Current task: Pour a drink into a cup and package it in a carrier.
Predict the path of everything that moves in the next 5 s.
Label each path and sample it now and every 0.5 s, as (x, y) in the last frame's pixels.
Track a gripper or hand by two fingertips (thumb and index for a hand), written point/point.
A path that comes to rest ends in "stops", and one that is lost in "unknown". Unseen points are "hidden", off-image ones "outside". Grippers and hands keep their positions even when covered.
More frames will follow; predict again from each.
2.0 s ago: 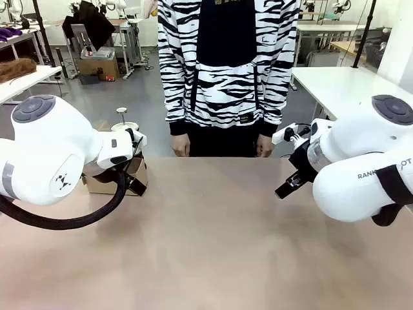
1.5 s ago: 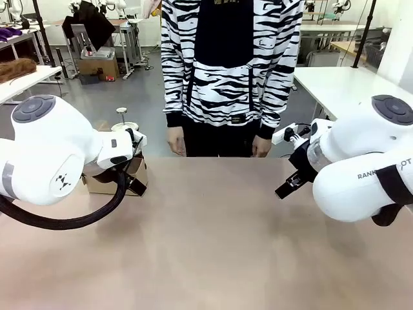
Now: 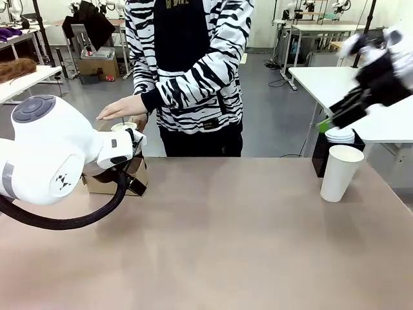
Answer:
glass French press: (128, 145) (128, 145) (128, 145) (128, 145) (128, 145) (137, 126) (147, 105) (159, 83) (164, 90) (174, 88) (185, 90)
hand on the left: (137, 124)/(139, 132) (136, 125)/(138, 133) (136, 127)/(137, 134) (135, 127)/(137, 135) (135, 127)/(137, 135) (137, 106)/(137, 114) (140, 84)/(138, 93) (145, 61)/(143, 70) (152, 66)/(149, 75) (164, 63)/(163, 72) (177, 65)/(174, 75)
hand on the right: (111, 117)/(97, 119) (114, 121)/(102, 120) (116, 126)/(106, 122) (116, 127)/(107, 123) (117, 127)/(107, 123) (126, 105)/(115, 104) (136, 82)/(124, 84) (147, 58)/(136, 62) (152, 64)/(141, 67) (164, 62)/(153, 65) (178, 63)/(167, 66)
robot's right gripper: (329, 112)/(316, 128) (357, 111)/(355, 126) (360, 109)/(357, 122) (397, 118)/(396, 130) (386, 150)/(390, 163) (362, 168)/(364, 180) (363, 169)/(363, 181) (349, 166)/(347, 178) (340, 166)/(338, 178) (333, 166)/(331, 178) (328, 165)/(326, 175)

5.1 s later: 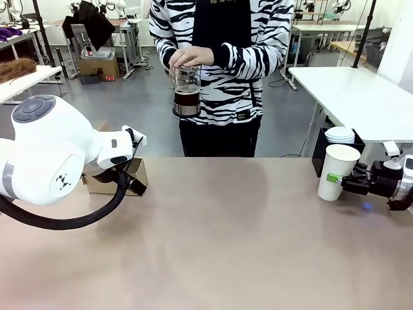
white paper cup: (338, 172) (338, 172) (312, 157) (280, 138) (259, 134) (250, 137) stops
glass French press: (187, 90) (189, 91) (189, 91) (188, 90) (194, 91) (208, 95) (219, 101) (223, 105) stops
hand on the left: (179, 66)/(176, 76) (182, 66)/(178, 76) (182, 65)/(179, 76) (182, 64)/(178, 75) (188, 65)/(185, 76) (202, 71)/(198, 81) (218, 79)/(212, 88) (228, 83)/(221, 91) (233, 83)/(226, 91) (238, 83)/(230, 89) (243, 81)/(235, 88)
hand on the right: (181, 63)/(170, 66) (188, 64)/(176, 65) (192, 63)/(179, 63) (196, 62)/(182, 60) (205, 63)/(193, 61) (217, 65)/(213, 67) (228, 69)/(234, 79) (236, 75)/(247, 88) (238, 74)/(250, 92) (240, 75)/(252, 94) (243, 75)/(255, 96)
robot's right gripper: (328, 165)/(326, 176) (327, 166)/(326, 175) (328, 151)/(326, 161) (279, 126)/(274, 132) (249, 128)/(242, 133) (246, 134)/(239, 140) stops

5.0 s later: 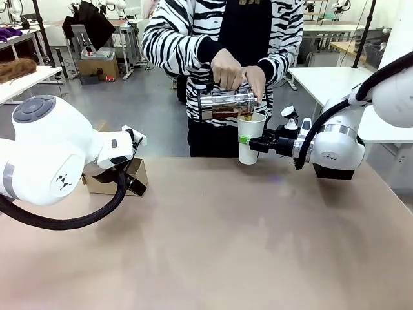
glass French press: (226, 104) (224, 107) (214, 110) (161, 127) (129, 143) (126, 146) stops
white plastic lid: hidden hidden hidden hidden hidden hidden hidden hidden hidden (339, 85) (266, 110)
hand on the left: (243, 81)/(235, 88) (229, 85)/(222, 93) (205, 91)/(202, 101) (160, 107)/(159, 117) (136, 121)/(137, 130) (130, 123)/(133, 131) (144, 135)/(144, 141) (171, 154)/(166, 160) (202, 154)/(197, 159) (217, 145)/(220, 149) (232, 158)/(241, 164)
hand on the right: (243, 75)/(255, 96) (234, 73)/(247, 89) (210, 68)/(219, 85) (158, 93)/(155, 102) (129, 113)/(119, 117) (144, 115)/(137, 119) (211, 115)/(213, 119) (303, 116)/(316, 120) (333, 122)/(343, 130) (326, 83)/(343, 87) (258, 102)/(259, 114)

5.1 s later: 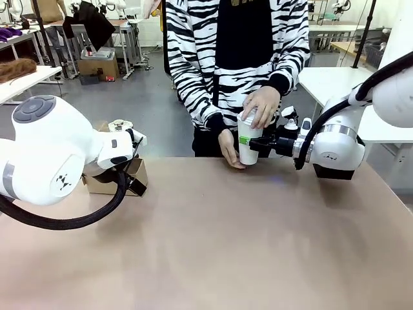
white paper cup: (250, 138) (250, 138) (250, 138) (249, 138) (249, 138) (249, 138) (254, 125) (267, 95) (284, 57) (295, 41) (296, 42)
glass French press: (126, 146) (126, 146) (126, 146) (126, 146) (126, 146) (126, 146) (127, 145) (130, 144) (166, 138) (230, 118) (281, 88)
white plastic lid: (251, 116) (251, 116) (250, 116) (250, 117) (250, 117) (250, 117) (256, 103) (270, 68) (291, 22) (303, 1) (305, 1)
hand on the left: (235, 160)/(245, 167) (233, 159)/(242, 166) (231, 158)/(238, 165) (228, 157)/(235, 164) (192, 146)/(197, 153) (155, 135)/(158, 142) (133, 126)/(136, 133) (133, 120)/(137, 129) (162, 114)/(162, 123) (219, 100)/(218, 109) (268, 76)/(268, 84)
hand on the right: (245, 106)/(243, 119) (247, 102)/(247, 113) (250, 98)/(250, 107) (252, 94)/(254, 101) (255, 115)/(256, 123) (258, 137)/(258, 144) (261, 149)/(259, 156) (262, 148)/(259, 154) (257, 134)/(257, 141) outside outside
robot's right gripper: (246, 133)/(239, 139) (246, 133)/(239, 139) (246, 133)/(239, 139) (246, 134)/(239, 139) (246, 133)/(239, 139) (246, 133)/(239, 139) (246, 133)/(239, 139) (257, 102)/(250, 107) (279, 49)/(274, 51) (287, 37)/(282, 37) (288, 40)/(283, 41)

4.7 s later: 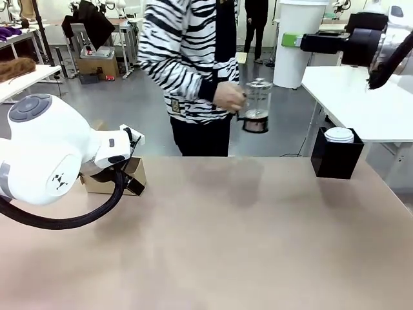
glass French press: (257, 107) (297, 76) (324, 66) (347, 61) (354, 59) (362, 64) (367, 71) stops
hand on the left: (245, 93)/(244, 101) (284, 65)/(284, 73) (312, 57)/(312, 65) (341, 54)/(341, 63) (347, 53)/(348, 61) (355, 58)/(355, 67) (361, 67)/(358, 77) (360, 70)/(358, 79) (322, 78)/(319, 86) (253, 90)/(249, 94) (222, 92)/(218, 95)
robot's left gripper: (142, 193)/(120, 179) (142, 193)/(120, 179) (142, 193)/(120, 179) (137, 167)/(111, 154) (120, 127)/(89, 118) (114, 127)/(84, 124) (118, 128)/(87, 127) (116, 135)/(93, 134) (108, 133)/(100, 133) (106, 134)/(102, 134) (105, 133)/(104, 133)

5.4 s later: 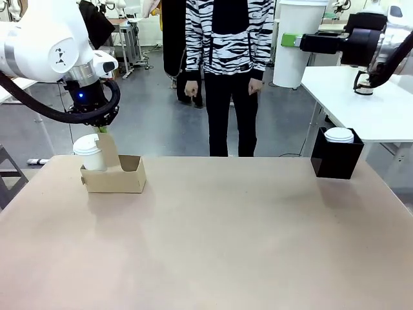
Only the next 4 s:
white paper cup: (296, 42) (296, 42) (296, 42) (296, 42) (296, 42) (296, 42) (291, 50) (279, 69) (267, 88)
white plastic lid: (305, 1) (305, 1) (305, 1) (305, 1) (305, 1) (305, 1) (299, 9) (284, 30) (269, 51)
cardboard cup carrier: (114, 169) (140, 165) (168, 168) (196, 194) (202, 207) stops
white lidded cup: (94, 160) (119, 156) (146, 158) (175, 185) (183, 198) stops
hand on the left: (196, 94)/(193, 96) (197, 95)/(193, 97) (197, 96)/(194, 98) outside (177, 111)/(175, 114) outside outside outside (169, 152)/(164, 156)
hand on the right: (250, 93)/(254, 92) (251, 97)/(255, 98) (252, 101)/(256, 104) (249, 102)/(252, 108) (241, 107)/(245, 110) (251, 117)/(254, 121) (258, 127)/(261, 131) (255, 132)/(258, 135) (252, 136)/(255, 140)
robot's left gripper: (105, 133)/(104, 133) (122, 114)/(121, 114) (164, 124)/(163, 124) (196, 154)/(195, 154) (204, 169)/(204, 169) (206, 170)/(205, 170) (222, 167)/(190, 167) (214, 153)/(179, 152) (153, 131)/(118, 123)
robot's right gripper: (288, 39)/(283, 39) (288, 39)/(283, 39) (288, 39)/(283, 39) (288, 39)/(283, 39) (288, 39)/(283, 39) (288, 39)/(283, 39) (288, 39)/(283, 39) (287, 40)/(282, 41) (258, 84)/(262, 87)

